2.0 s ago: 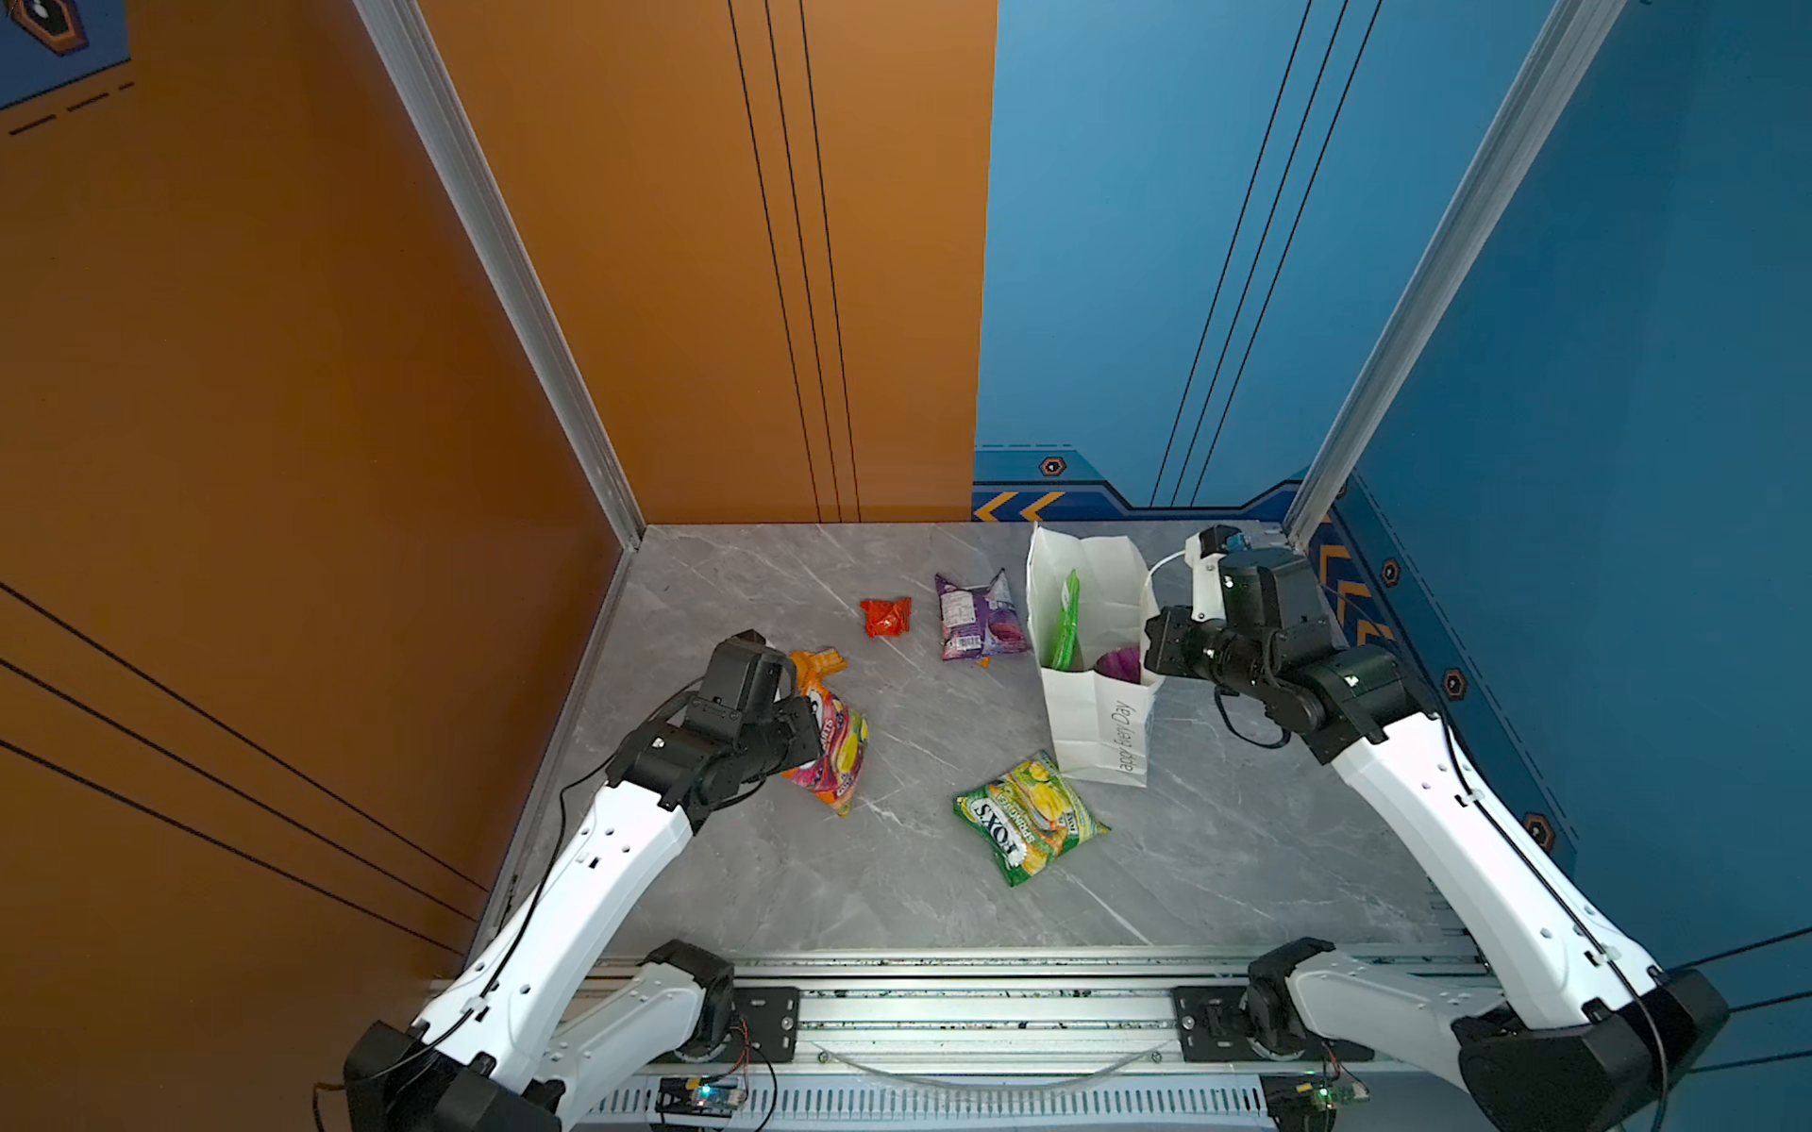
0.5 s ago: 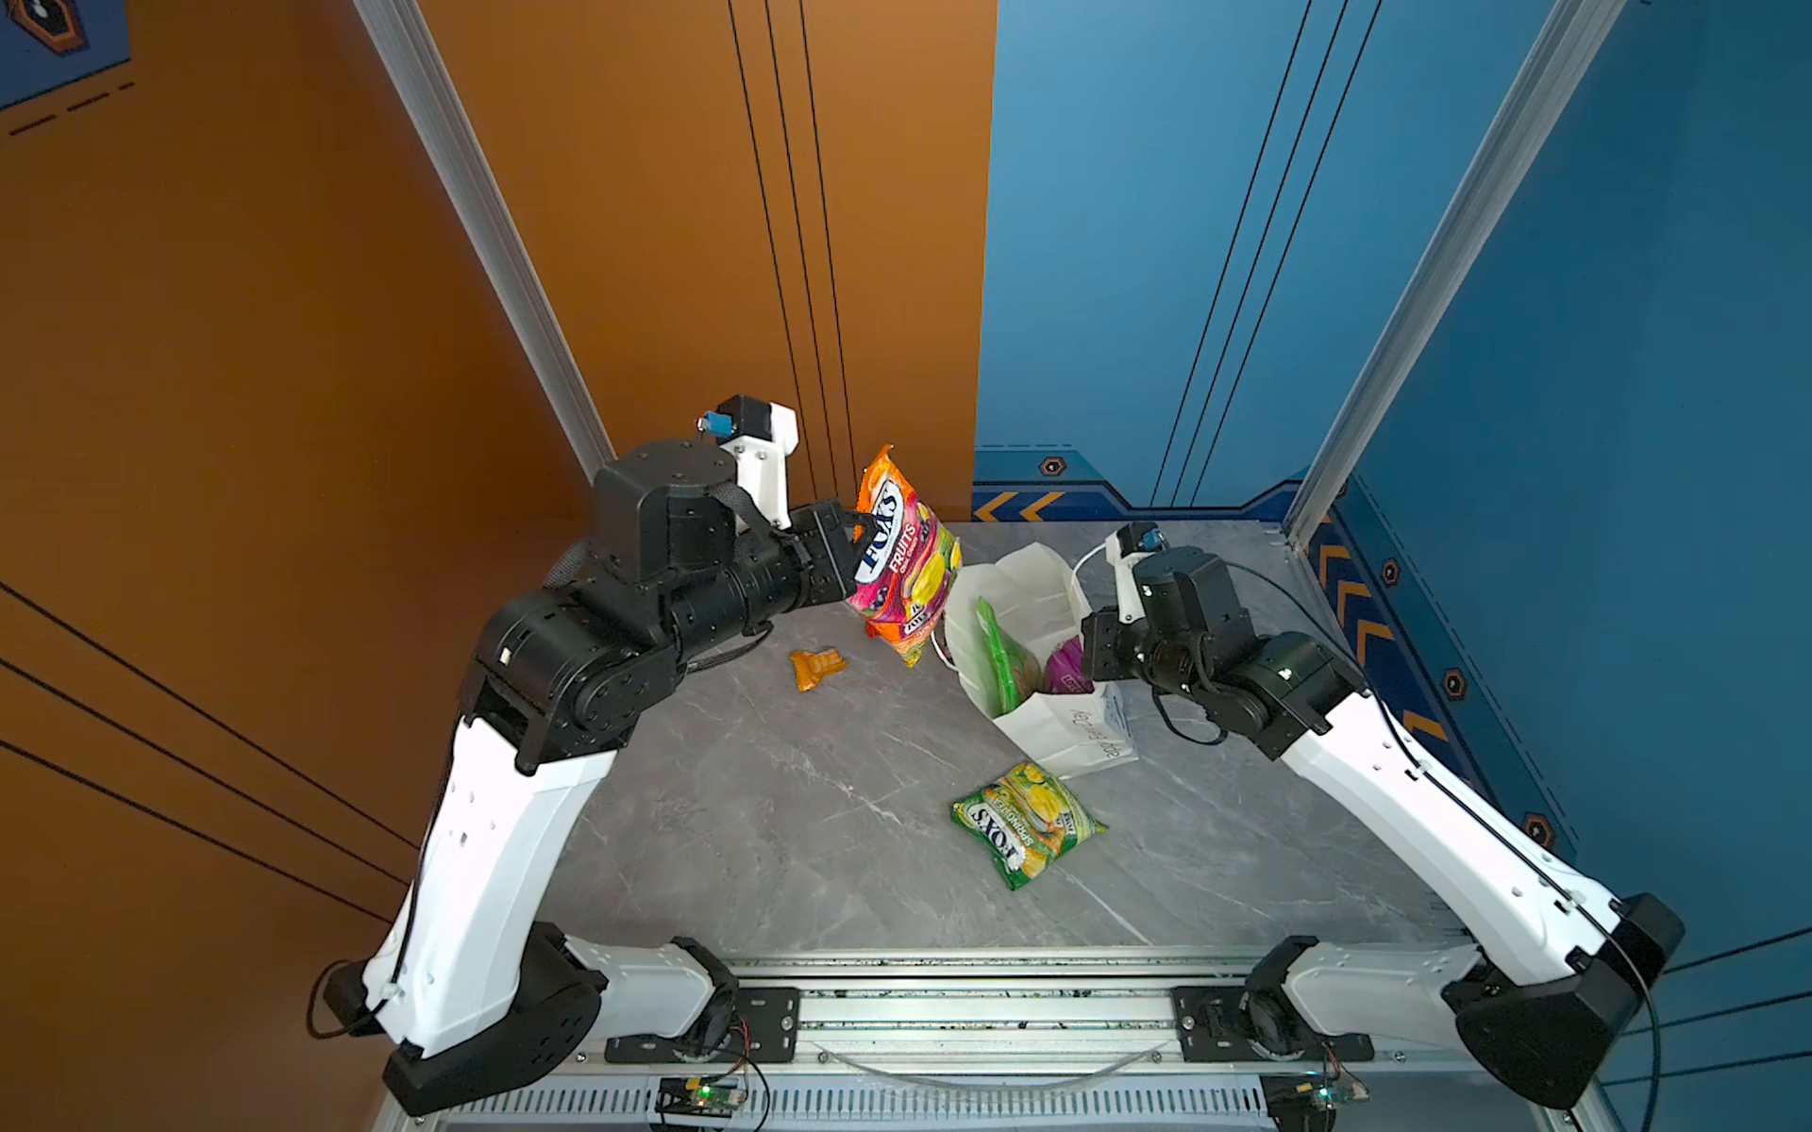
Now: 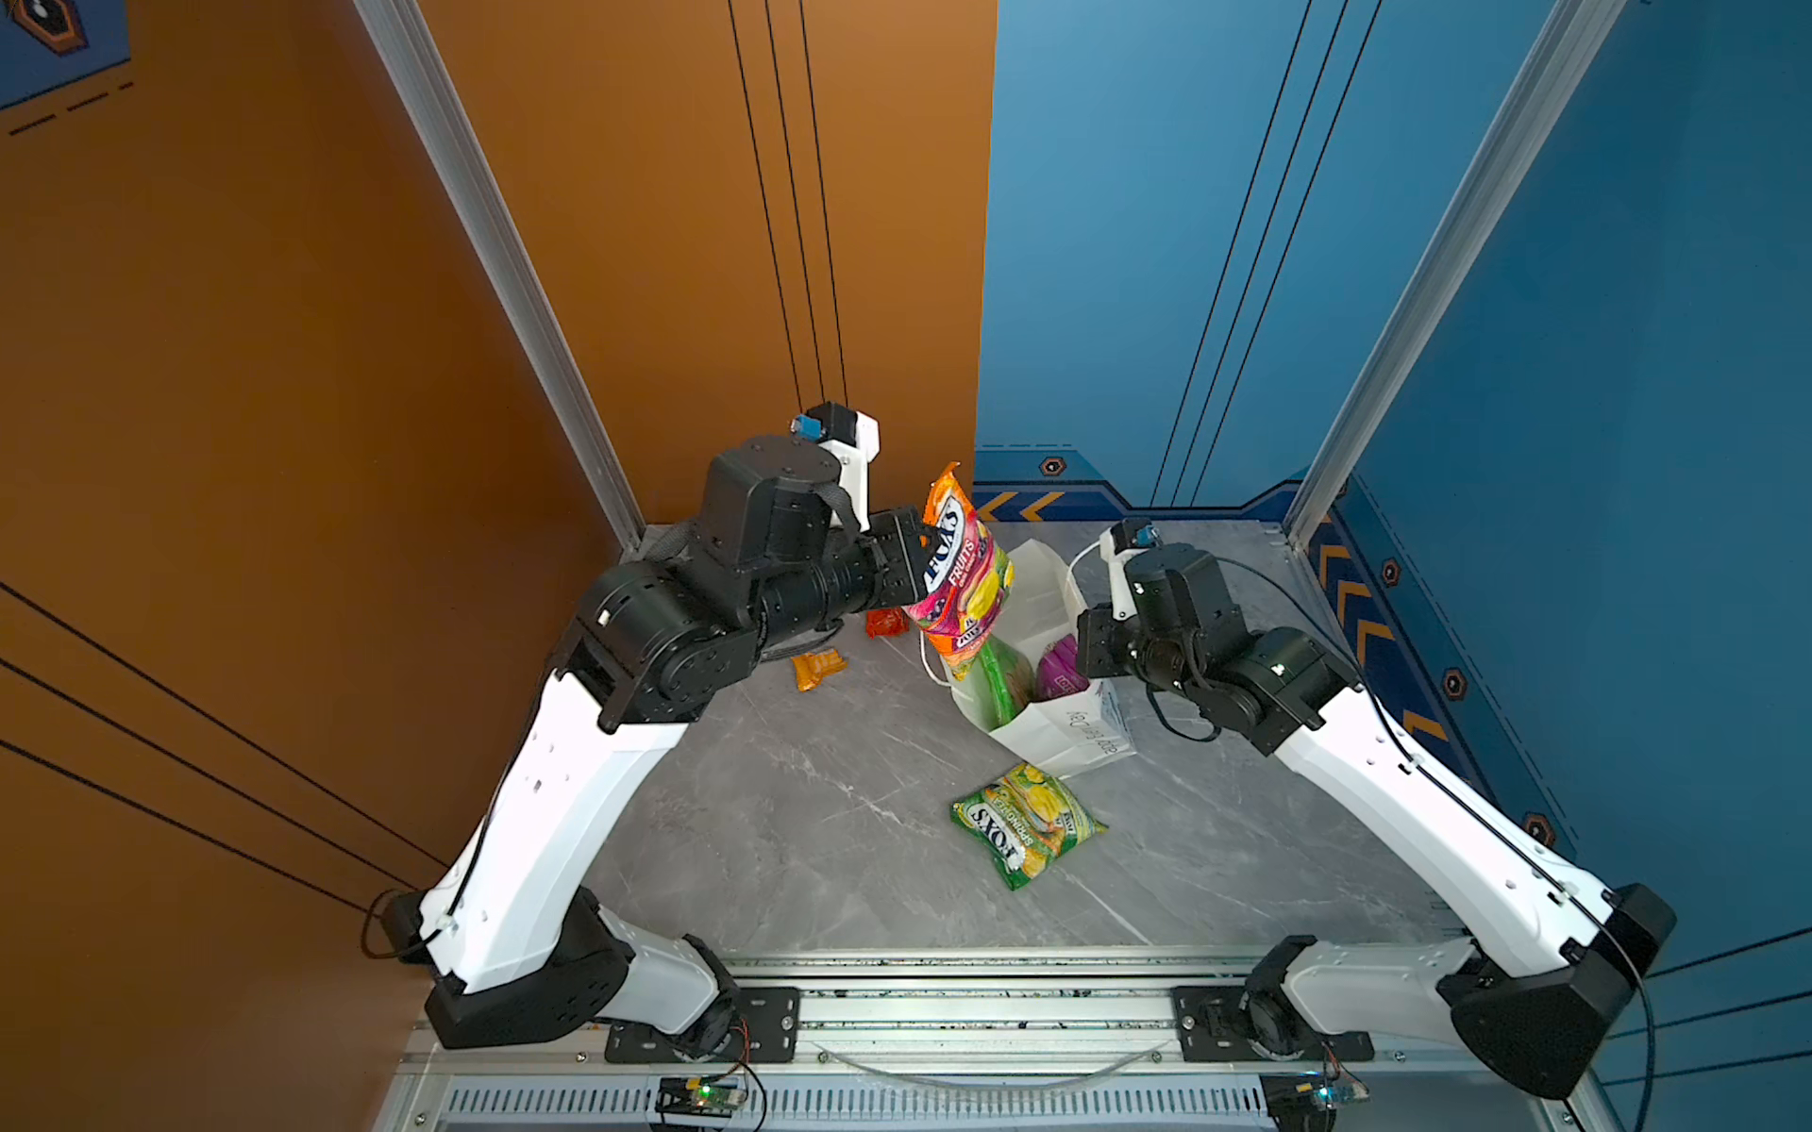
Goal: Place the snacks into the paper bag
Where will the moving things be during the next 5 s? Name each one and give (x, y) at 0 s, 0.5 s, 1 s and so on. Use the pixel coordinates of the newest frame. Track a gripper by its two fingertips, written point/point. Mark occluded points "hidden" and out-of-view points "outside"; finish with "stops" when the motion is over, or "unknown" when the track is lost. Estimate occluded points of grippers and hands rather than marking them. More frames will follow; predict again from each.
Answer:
orange and pink candy packet: (957, 569) (977, 620) (985, 659) (1004, 659) (998, 657) (1024, 648) (1042, 648) (1049, 652) (1046, 654) (1042, 656) (1056, 652)
robot's left gripper: (939, 538)/(940, 538) (975, 582)/(976, 581) (979, 600)/(980, 600) (998, 607)/(999, 607) (983, 616)/(984, 615) (1018, 609)/(1019, 608) (1050, 600)/(1051, 599) (1071, 606)/(1072, 606) (1053, 610)/(1074, 600) (1024, 596)/(1082, 573) (995, 593)/(1071, 578)

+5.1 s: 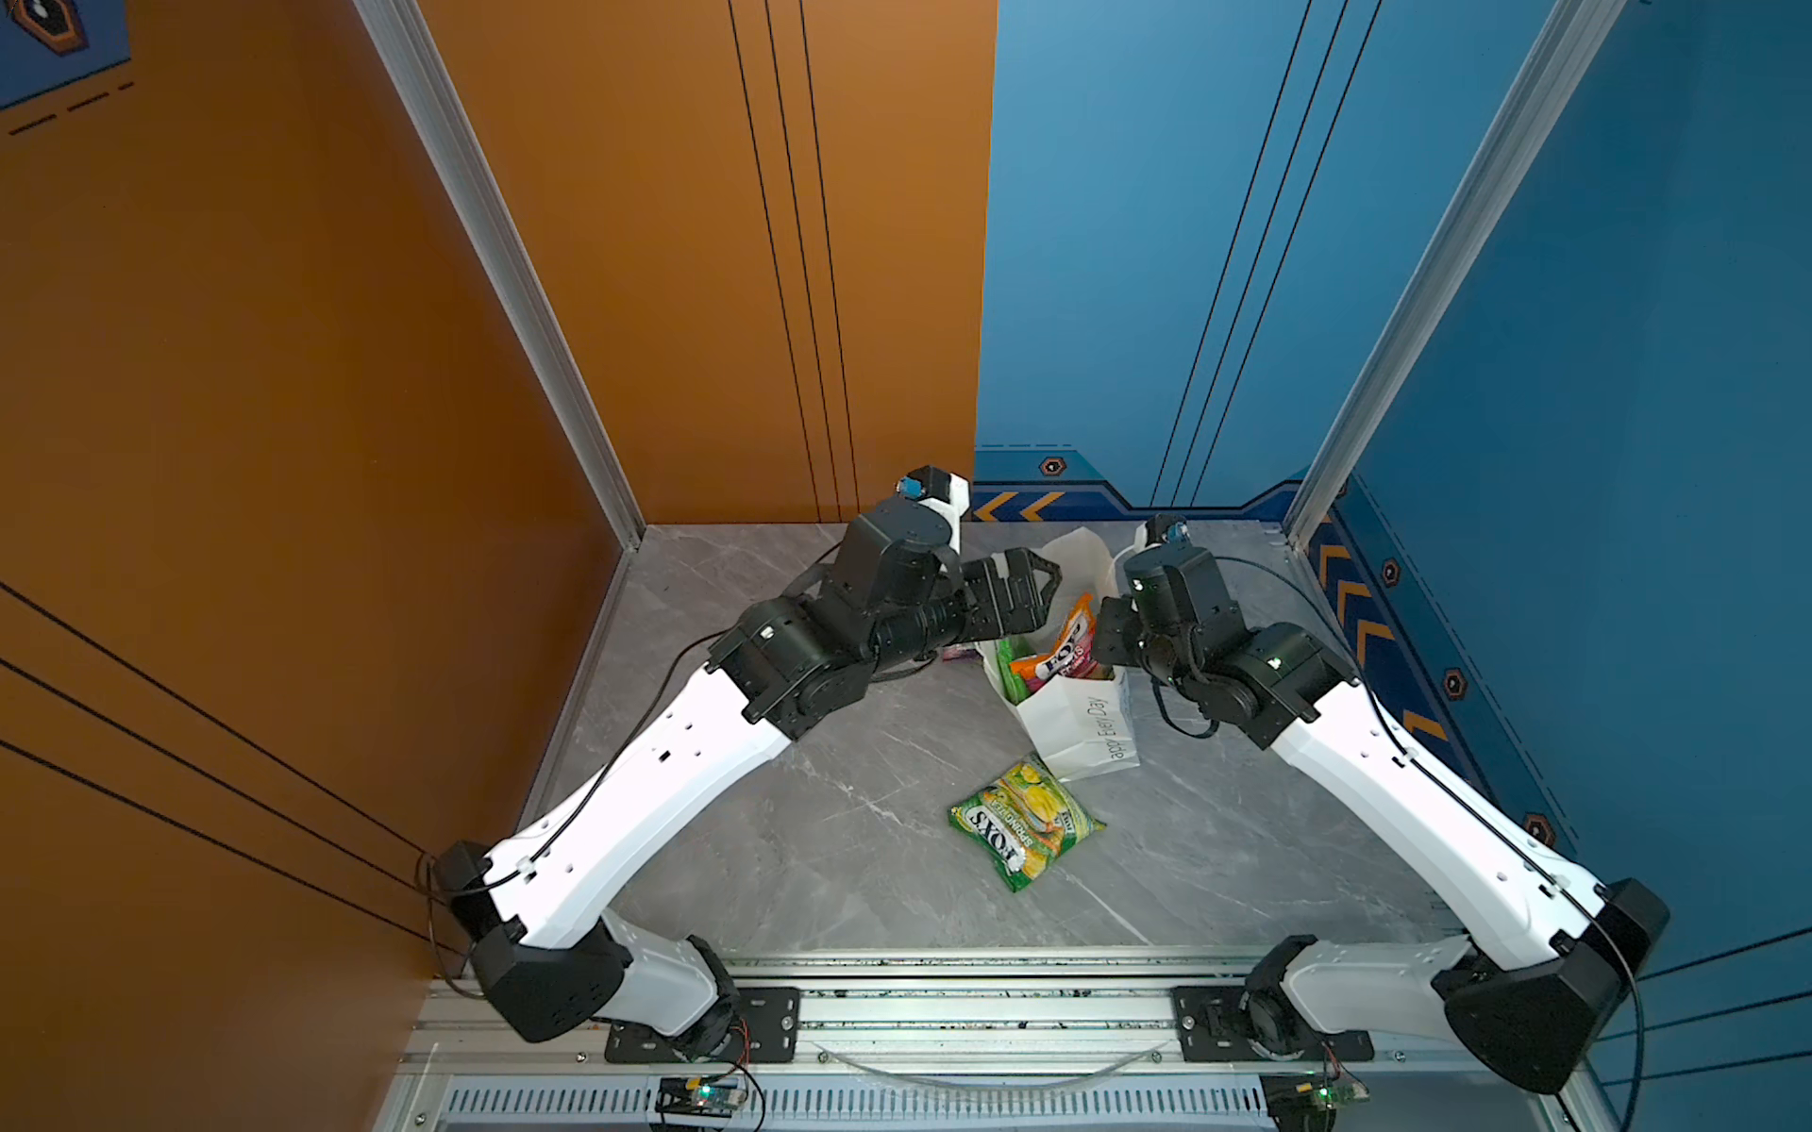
white paper bag: (1062, 654) (1073, 654) (1087, 656) (1101, 658) stops
orange and pink candy packet: (1059, 651) (1074, 651) (1091, 652) (1108, 653) stops
green and yellow candy packet: (1028, 821) (1028, 821) (1028, 821) (1028, 821) (1028, 821) (1028, 821) (1025, 819) (990, 811) (932, 807) stops
robot's left gripper: (982, 589)/(1059, 576) (859, 627)/(933, 614) (830, 751)/(900, 731) (870, 825)/(931, 798) (924, 841)/(981, 813) (947, 845)/(1001, 819) (977, 832)/(996, 822) (936, 802)/(940, 800) (836, 805)/(860, 794) (806, 804)/(855, 782) (853, 831)/(900, 814)
robot's right gripper: (1113, 612)/(1114, 612) (1128, 615)/(1129, 615) (1166, 627)/(1167, 627) stops

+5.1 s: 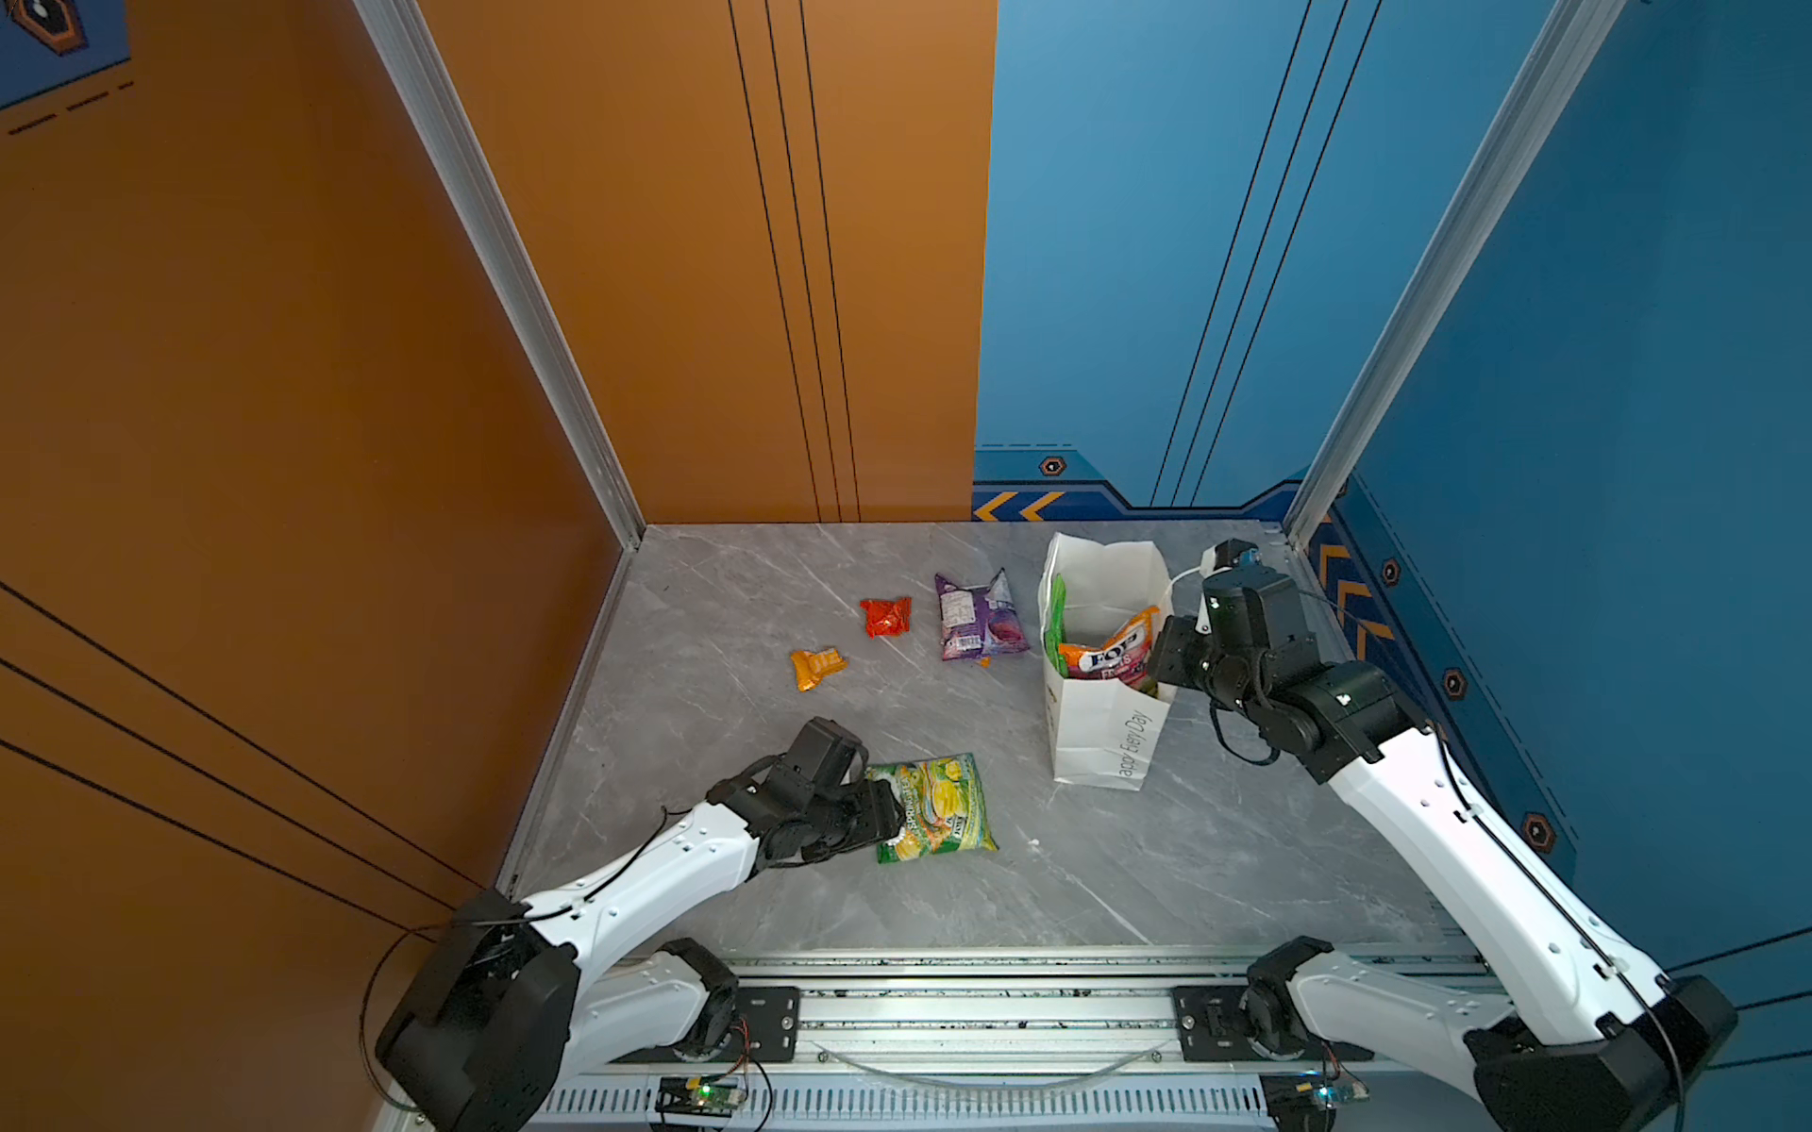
white paper bag: (1104, 659) (1101, 659) (1098, 662) (1096, 668) (1079, 674) (1058, 680) (1045, 684) stops
orange and pink candy packet: (1113, 654) (1110, 654) (1107, 657) (1101, 662) (1087, 668) (1066, 679) (1054, 684) (1050, 685) (1049, 690) (1044, 700) (1037, 705)
green and yellow candy packet: (926, 807) (932, 807) (909, 790) (875, 764) (838, 696) (849, 619) (869, 561) (941, 571) (1008, 617) (1031, 637) (1042, 653)
robot's left gripper: (858, 834)/(904, 819) (891, 828)/(907, 823) (887, 800)/(891, 799) (864, 770)/(868, 769) (828, 702)/(833, 700) (831, 616)/(835, 614) (823, 549)/(827, 548) (934, 573)/(939, 573) (1003, 612)/(1008, 612) (1033, 625)/(1039, 626) (1051, 639)/(1056, 640)
robot's right gripper: (1165, 635)/(1166, 635) (1161, 636)/(1162, 636) (1160, 637)/(1161, 637) (1160, 639)/(1161, 639) (1145, 641)/(1146, 641) (1116, 640)/(1118, 640) (1104, 639)/(1105, 639) stops

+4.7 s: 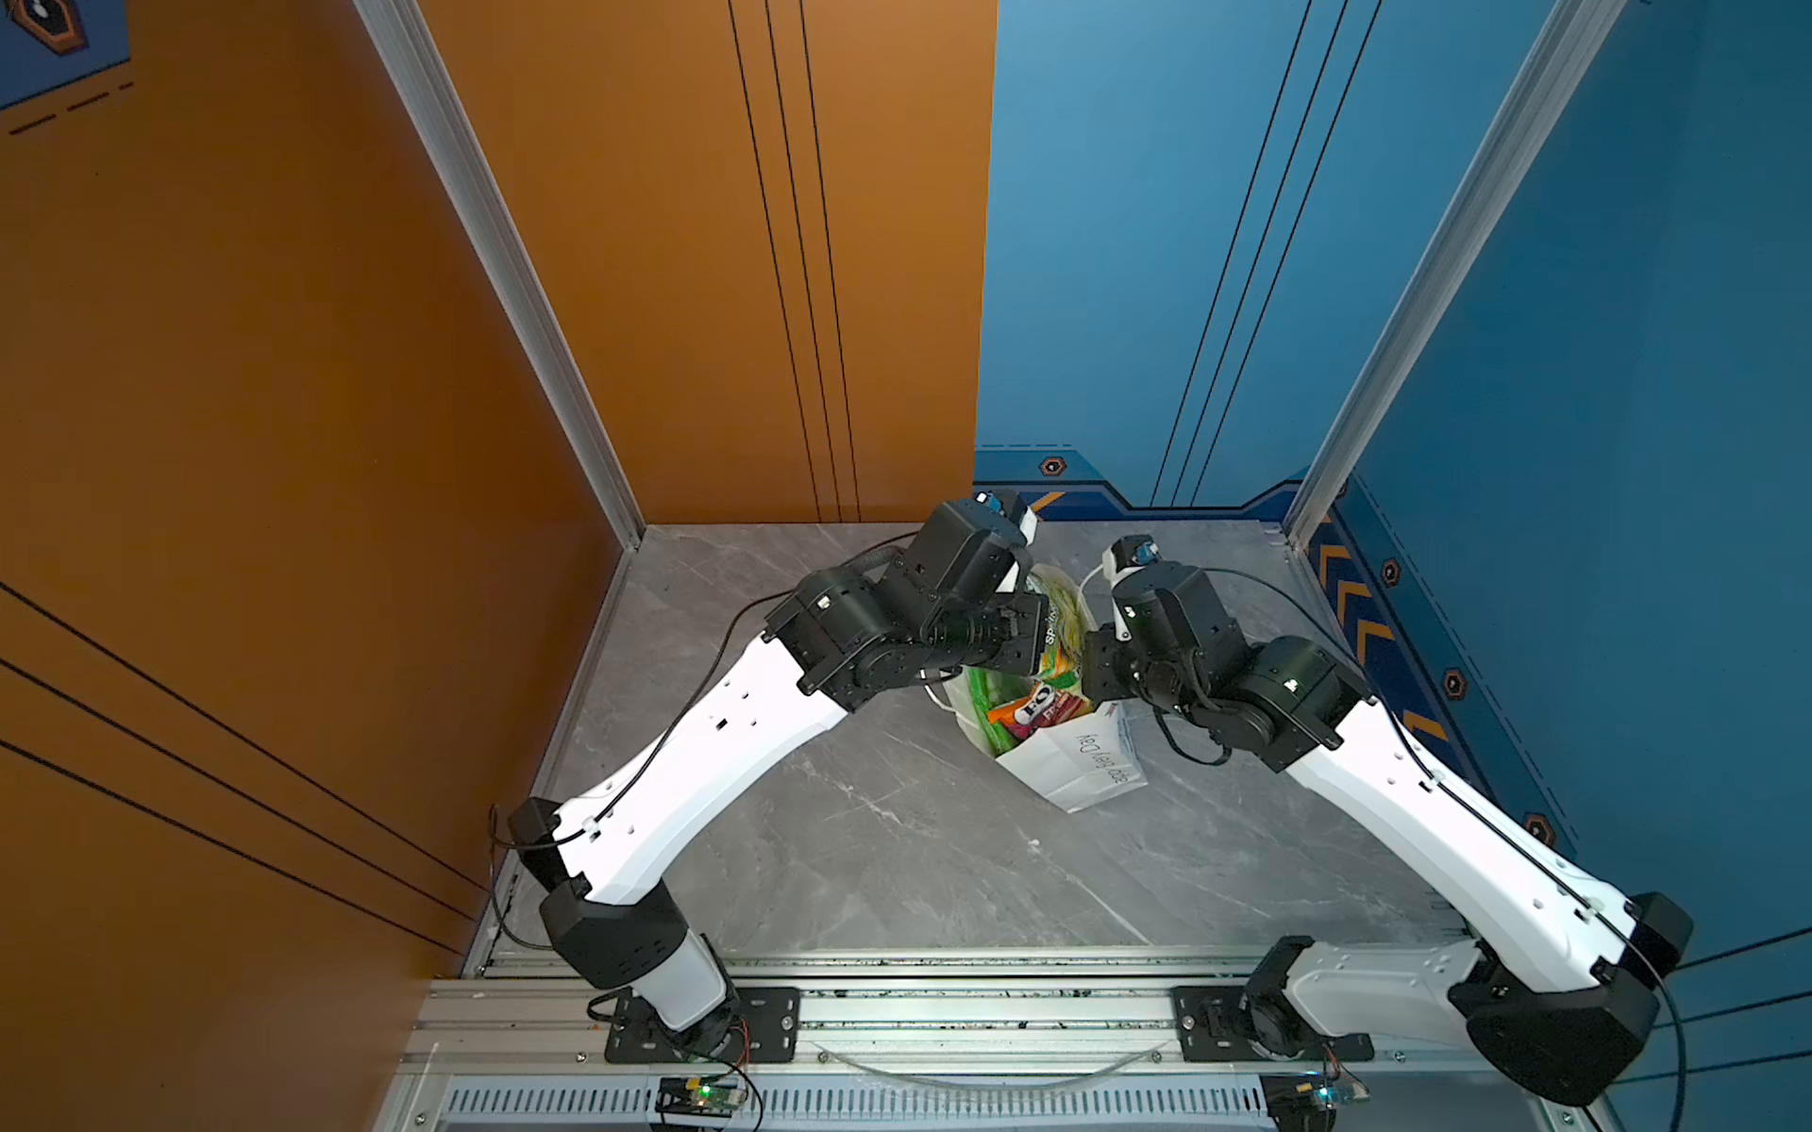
white paper bag: (1042, 688) (1042, 688) (1042, 688) (1044, 688) (1051, 688) (1066, 688) (1087, 686) (1106, 685) (1127, 688) stops
orange and pink candy packet: (1042, 705) (1033, 705) (1028, 706) (1026, 706) (1030, 703) (1043, 695) (1069, 680) (1090, 674) (1110, 674) stops
green and yellow candy packet: (1033, 640) (1048, 662) (1051, 671) (1057, 676) (1066, 676) (1085, 675) (1113, 668) (1132, 665) (1155, 665) stops
robot's left gripper: (1037, 627)/(1042, 628) (1059, 643)/(1064, 644) (1058, 652)/(1063, 653) (1066, 663)/(1071, 664) (1070, 664)/(1075, 665) (1072, 658)/(1098, 662) (1012, 632)/(1075, 647) (819, 638)/(882, 636) (777, 736)/(832, 718) (835, 684)/(884, 662) (879, 619)/(927, 601)
robot's right gripper: (1092, 642)/(1094, 642) (1092, 642)/(1093, 642) (1094, 640)/(1095, 640) (1098, 640)/(1099, 640) (1121, 637)/(1122, 637) (1129, 639)/(1131, 639) (1162, 643)/(1164, 643) (1180, 646)/(1181, 646) (1207, 652)/(1209, 652) stops

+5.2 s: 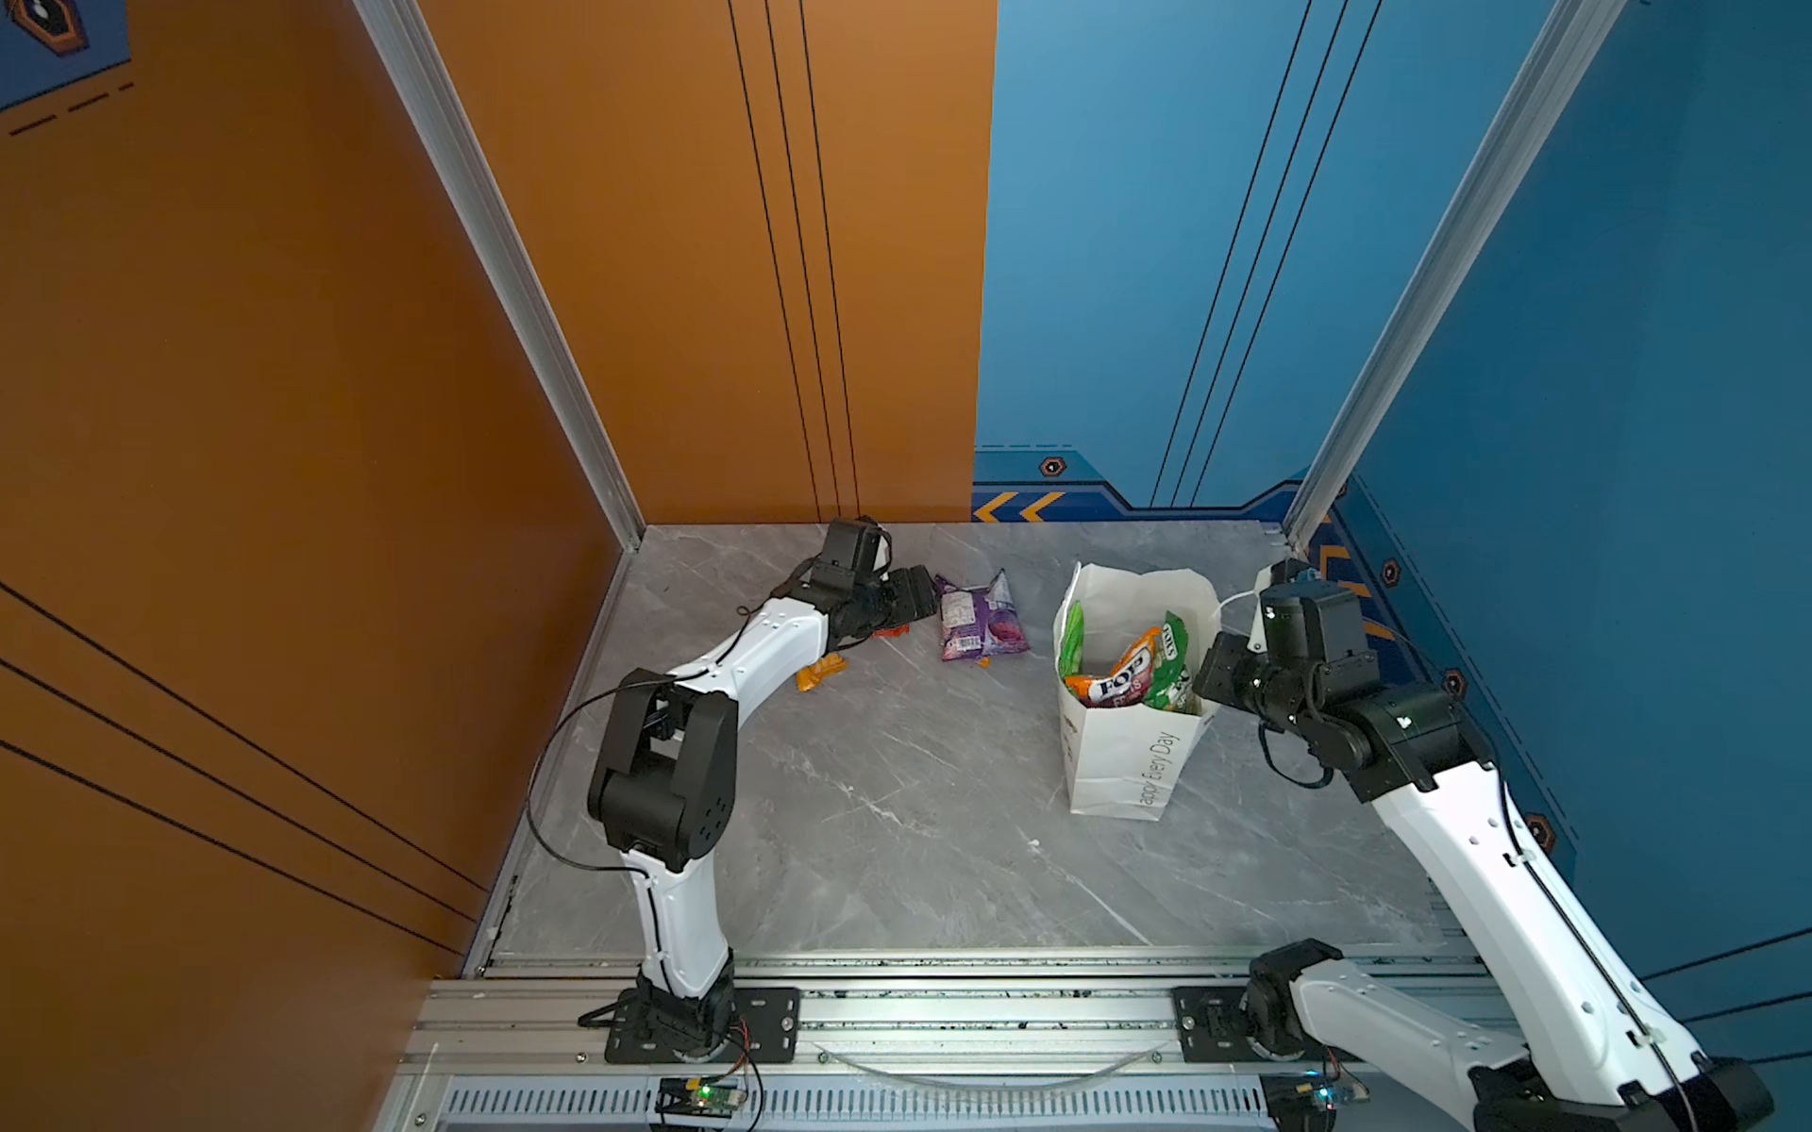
white paper bag: (1135, 688) (1135, 688) (1135, 688) (1132, 688) (1130, 688) (1127, 688) (1114, 684) (1101, 683) (1089, 684) (1080, 689) (1069, 697)
orange and pink candy packet: (1118, 676) (1118, 676) (1118, 676) (1118, 676) (1115, 676) (1113, 676) (1103, 674) (1090, 674) (1077, 676) (1066, 682) (1049, 696)
green and yellow candy packet: (1167, 668) (1167, 668) (1166, 668) (1164, 668) (1161, 668) (1158, 668) (1145, 668) (1130, 668) (1116, 670) (1101, 677) (1083, 687)
purple snack packet: (980, 617) (980, 617) (982, 617) (977, 620) (965, 631) (957, 606) (920, 638) (886, 692) (883, 716) (903, 708) (933, 688)
robot's left gripper: (894, 610)/(941, 594) (926, 595)/(973, 584) (940, 601)/(977, 591) (962, 597)/(966, 595) (960, 596)/(964, 594) (951, 568)/(955, 566) (915, 600)/(919, 598) (861, 653)/(865, 651) (866, 685)/(870, 684) (881, 683)/(887, 683) (906, 665)/(911, 666)
robot's right gripper: (1213, 657)/(1214, 657) (1211, 660)/(1212, 660) (1209, 661)/(1210, 661) (1203, 660)/(1204, 660) (1200, 660)/(1201, 660) (1196, 659)/(1198, 659) (1186, 660)/(1187, 660) (1171, 659)/(1173, 659) (1156, 658)/(1157, 658) (1146, 661)/(1147, 661) (1139, 663)/(1140, 663)

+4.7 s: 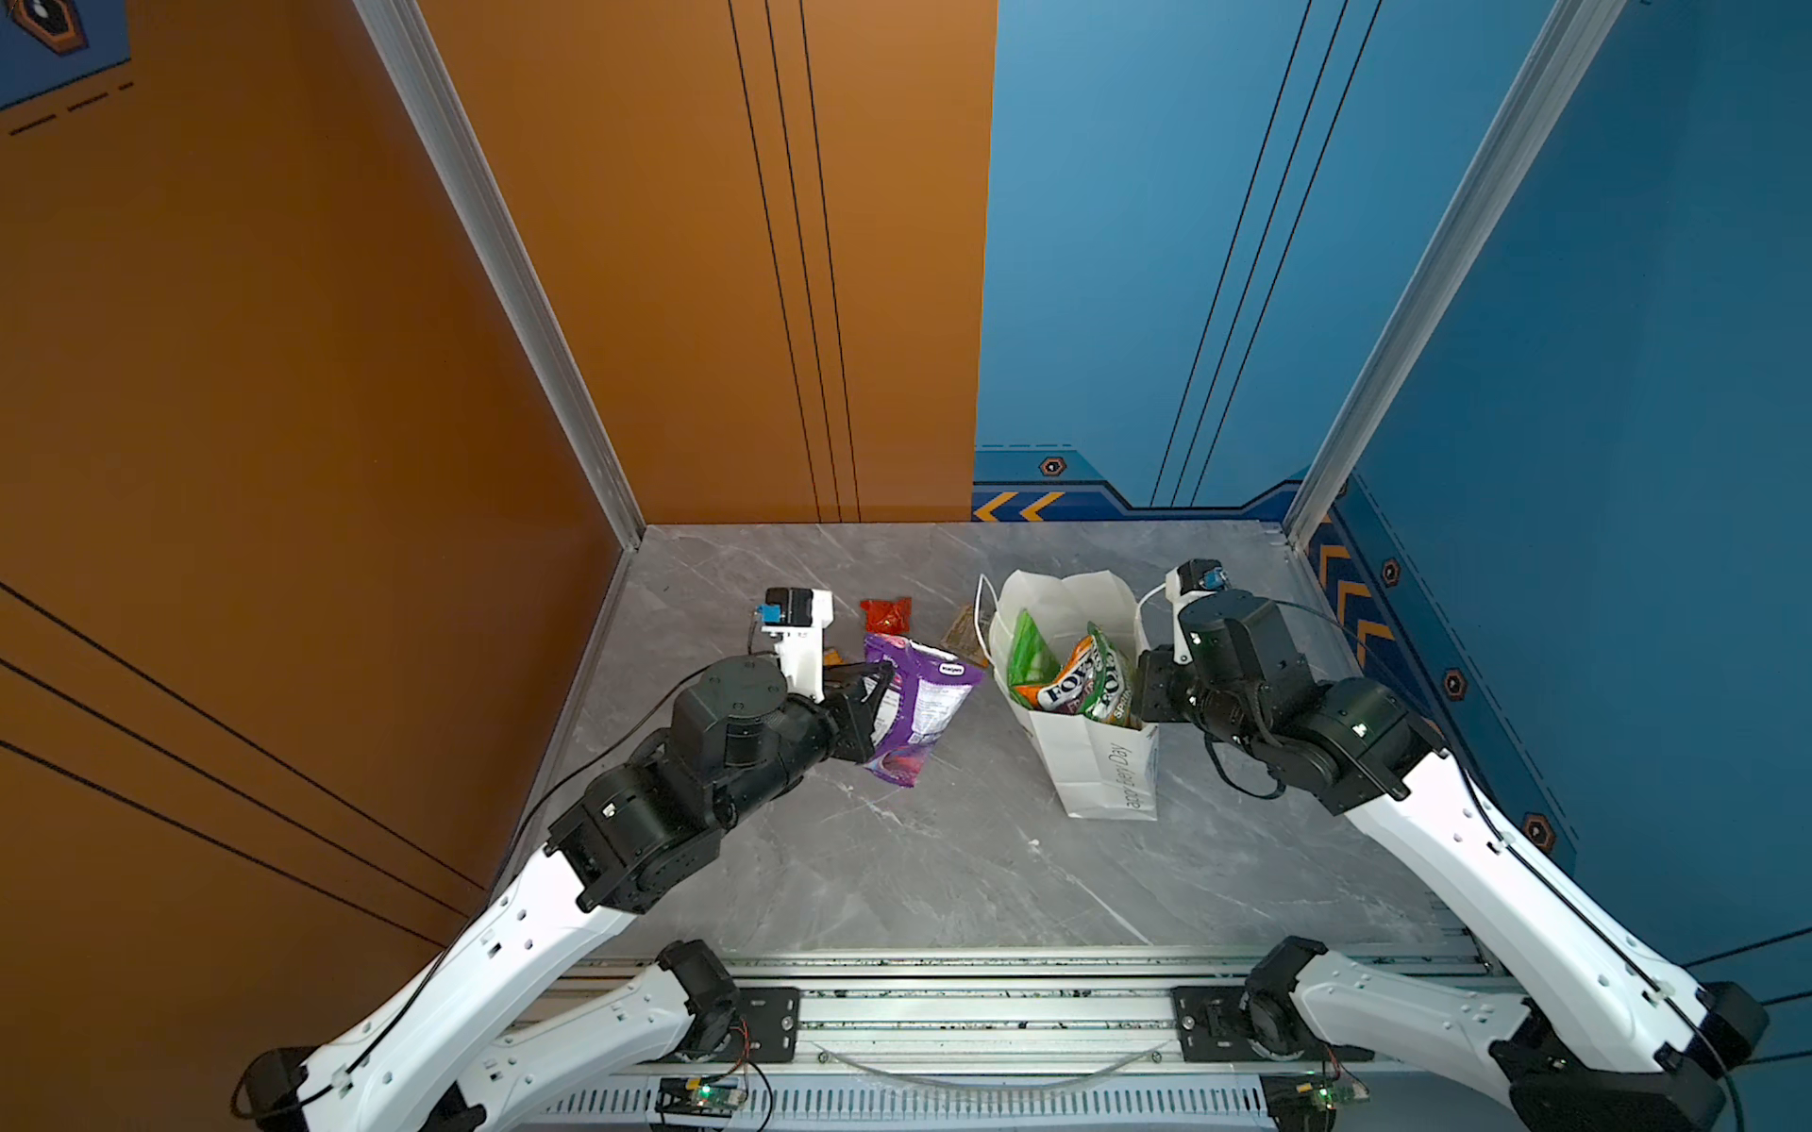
white paper bag: (1076, 691) (1064, 701) (1052, 712) (1042, 717) stops
orange and pink candy packet: (1062, 685) (1040, 704) (1019, 723) (1005, 735) (995, 749) (986, 764) (982, 770) (980, 769) (979, 766) (976, 756) (975, 745)
green and yellow candy packet: (1096, 679) (1074, 692) (1053, 705) (1038, 713) (1029, 721) stops
purple snack packet: (912, 705) (947, 676) (982, 648) (993, 643) (990, 661) (976, 675) (977, 694) (992, 713) (998, 721) (1006, 715) (1015, 709)
robot's left gripper: (887, 669)/(892, 670) (920, 645)/(926, 646) (975, 612)/(981, 612) (962, 604)/(969, 604) (974, 610)/(981, 609) (962, 618)/(969, 617) (956, 635)/(962, 635) (990, 651)/(996, 650) (1008, 656)/(1014, 656) (1016, 655)/(1022, 655) (1037, 646)/(1042, 646)
robot's right gripper: (1141, 662)/(1142, 662) (1136, 662)/(1137, 662) (1110, 666)/(1112, 666) (1105, 663)/(1106, 663) (1082, 661)/(1083, 661) (1075, 652)/(1076, 652) stops

